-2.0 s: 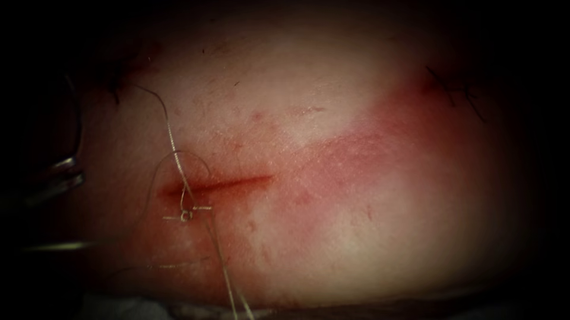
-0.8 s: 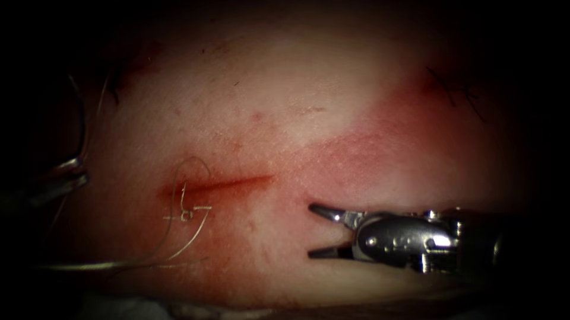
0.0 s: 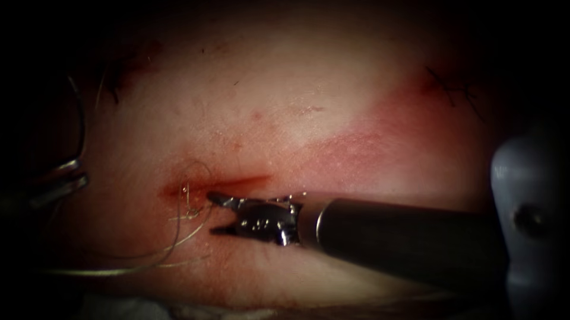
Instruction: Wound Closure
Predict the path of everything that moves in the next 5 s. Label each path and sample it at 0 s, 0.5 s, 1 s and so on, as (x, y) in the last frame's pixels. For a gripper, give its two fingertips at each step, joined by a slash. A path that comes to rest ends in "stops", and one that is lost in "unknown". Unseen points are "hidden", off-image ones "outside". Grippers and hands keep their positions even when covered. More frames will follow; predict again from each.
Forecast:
long pale suture thread: (135, 222) (132, 217) (153, 183) (174, 149) (170, 153) (162, 166) (158, 172) (153, 176) stops
right gripper: (208, 195)/(210, 231) (196, 212)/(197, 219) (205, 253)/(206, 259) (215, 293)/(215, 299) (220, 315)/(220, 319) outside outside outside (319, 235)/(322, 283) (279, 219)/(283, 263) (213, 194)/(219, 231)

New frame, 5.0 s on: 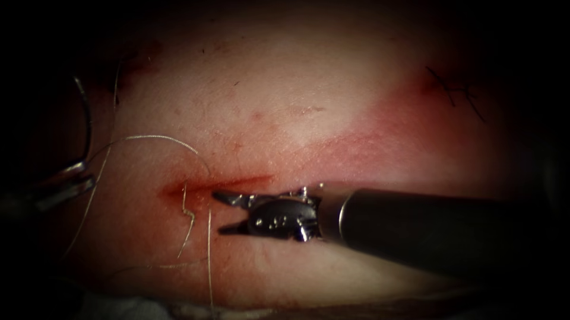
curved suture needle: (86, 121) (86, 121) (85, 120) (85, 122) (87, 135) (86, 136) (83, 131) (95, 109) (141, 84) (154, 84) (156, 90)
long pale suture thread: (151, 178) (155, 177) (158, 177) (163, 178) (174, 191) (179, 198) (180, 203) (184, 209) (189, 225) stops
left gripper: (92, 175)/(94, 184) (91, 174)/(94, 183) (91, 174)/(94, 183) (91, 176)/(94, 184) (93, 187)/(96, 196) (92, 185)/(95, 193) (90, 172)/(93, 180) (104, 144)/(107, 151) (150, 106)/(155, 115) (138, 129)/(151, 156) (110, 167)/(132, 217)
right gripper: (213, 194)/(219, 231) (213, 234)/(217, 260) (212, 274)/(215, 290) (213, 296)/(214, 308) (221, 245)/(218, 286) (200, 191)/(197, 228) (159, 134)/(158, 148) (198, 88)/(186, 125) (314, 88)/(295, 132) (344, 116)/(325, 159) (348, 147)/(330, 190)

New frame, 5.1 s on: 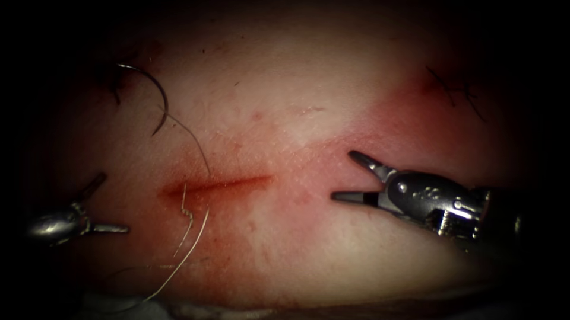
long pale suture thread: (190, 229) (190, 229) (190, 229) (186, 228) (175, 218) (165, 208) (164, 198) (166, 201) (170, 203) stops
left gripper: (104, 175)/(128, 229) outside (103, 290)/(116, 308) (116, 285)/(119, 292) (140, 239)/(143, 246) (164, 193)/(166, 200) (189, 155)/(189, 162) (193, 164)/(193, 172) (190, 172)/(190, 184) (177, 173)/(175, 206) (133, 199)/(137, 248)
right gripper: (349, 153)/(331, 196) (347, 156)/(330, 199) (336, 158)/(318, 202) (332, 161)/(314, 205) (265, 165)/(253, 211) (199, 170)/(191, 216) (174, 181)/(170, 225) (162, 185)/(159, 228) (167, 177)/(164, 225) (168, 167)/(159, 213) (175, 170)/(165, 217)

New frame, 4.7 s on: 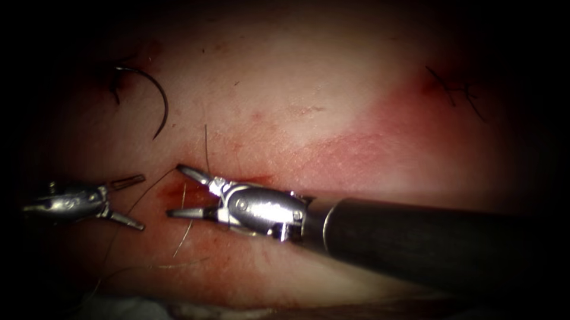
long pale suture thread: (175, 203) (173, 206) (173, 208) (173, 208) (173, 208) (173, 217) (177, 213) (182, 209) (185, 207) (183, 209) (182, 211)
left gripper: (144, 178)/(143, 228) (126, 212)/(133, 261) (132, 209)/(135, 235) (137, 205)/(137, 212) (146, 199)/(147, 205) (188, 203)/(189, 210) (181, 196)/(182, 203) (175, 190)/(175, 197) (173, 183)/(173, 191) (190, 176)/(190, 183) (203, 172)/(203, 179)
right gripper: (177, 166)/(167, 213) (174, 173)/(163, 220) (175, 177)/(164, 223) (176, 180)/(165, 226) (175, 182)/(164, 228) (167, 176)/(158, 223) (168, 181)/(158, 227) (168, 186)/(158, 230) (169, 191)/(158, 233) (170, 192)/(160, 236) (174, 190)/(163, 232)

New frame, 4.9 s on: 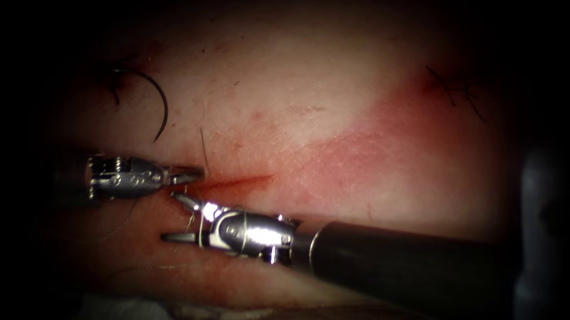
long pale suture thread: (182, 212) (182, 207) (182, 202) (182, 197) (182, 194) (185, 192) (181, 175) (183, 137) (196, 119) (200, 128) (200, 140)
left gripper: (203, 171)/(203, 178) (203, 179)/(203, 185) (204, 187)/(204, 193) (204, 195)/(204, 201) (203, 196)/(203, 202) (196, 183)/(196, 190) (185, 123)/(186, 130) (200, 62)/(200, 70) outside outside outside
right gripper: (172, 194)/(162, 237) (183, 173)/(165, 212) (194, 152)/(169, 187) (205, 132)/(172, 162) (205, 128)/(177, 153) (199, 146)/(191, 152) (199, 174)/(191, 180) (213, 205)/(206, 211) (212, 250)/(205, 255) (210, 274)/(203, 279) (219, 294)/(205, 305)

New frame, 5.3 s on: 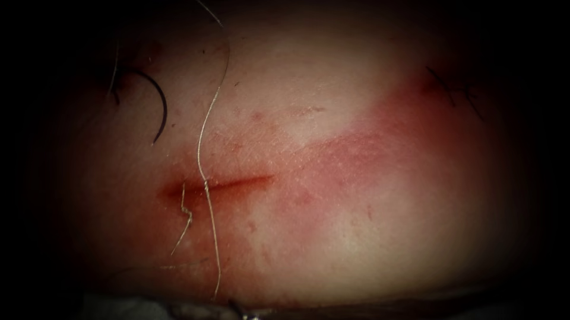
long pale suture thread: (199, 151) (192, 169) (185, 187) (194, 198) (200, 208) (202, 216) (199, 224) (197, 231) (195, 231) (194, 225) (199, 229)
left gripper: outside outside (128, 155)/(130, 165) (166, 192)/(168, 200) (197, 203)/(198, 210) (211, 198)/(212, 205) (208, 203)/(209, 210) (205, 209)/(206, 216) (203, 212)/(204, 220) (194, 235)/(194, 242) (187, 282)/(188, 288)
right gripper: (231, 300)/(205, 319) (205, 246)/(186, 278) (180, 191)/(167, 236) (168, 152)/(167, 196) (172, 165)/(187, 206) (183, 213)/(212, 249) (186, 249)/(218, 276) (189, 285)/(225, 303) (197, 286)/(226, 299) (203, 256)/(210, 260) (207, 215)/(212, 220)

